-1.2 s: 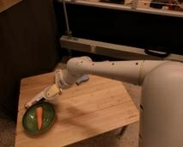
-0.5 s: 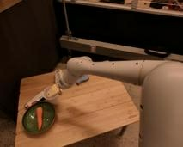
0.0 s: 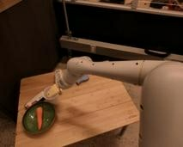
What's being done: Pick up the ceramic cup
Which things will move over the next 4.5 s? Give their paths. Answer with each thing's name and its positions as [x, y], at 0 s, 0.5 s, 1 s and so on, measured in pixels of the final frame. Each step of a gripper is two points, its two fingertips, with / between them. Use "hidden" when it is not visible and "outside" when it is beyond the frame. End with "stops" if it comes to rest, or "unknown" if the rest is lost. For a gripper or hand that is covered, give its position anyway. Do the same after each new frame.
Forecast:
robot's right gripper: [48, 97]/[64, 87] [48, 97]/[64, 87] [48, 97]/[64, 87] [45, 94]/[62, 85] [42, 91]/[61, 80] [44, 90]/[63, 80] [45, 92]/[64, 82] [50, 92]/[68, 85] [50, 93]/[67, 86] [54, 94]/[66, 89]

